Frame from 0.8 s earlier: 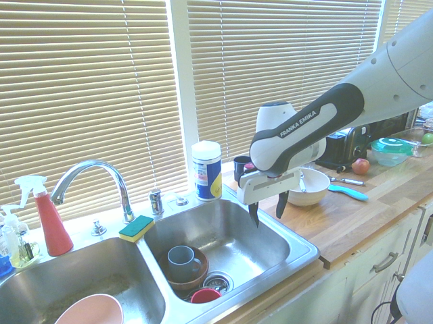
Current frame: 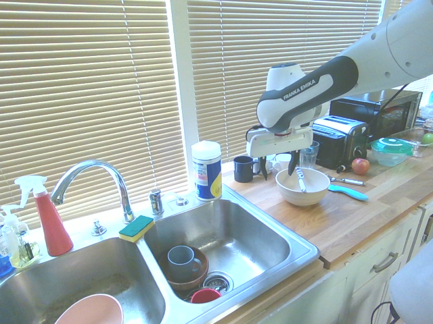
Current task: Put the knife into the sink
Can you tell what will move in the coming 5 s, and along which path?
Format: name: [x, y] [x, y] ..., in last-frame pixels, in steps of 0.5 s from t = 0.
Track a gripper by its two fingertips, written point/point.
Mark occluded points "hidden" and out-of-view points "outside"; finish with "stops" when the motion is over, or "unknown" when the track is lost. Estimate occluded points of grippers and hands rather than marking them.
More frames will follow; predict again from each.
silver knife: [301, 180] [301, 180] [301, 180] [301, 180] [301, 179] [300, 177] [285, 165] [261, 159] [232, 200] [226, 240] [225, 261]
Franka robot gripper: [266, 180]/[290, 176] [281, 185]/[305, 181] [294, 189]/[318, 186] [293, 189]/[310, 187] [297, 189]/[306, 188] [300, 190]/[302, 190] [285, 179]/[288, 178] [261, 174]/[264, 172] [232, 215]/[235, 214] [227, 254]/[230, 252] [227, 273]/[230, 272]

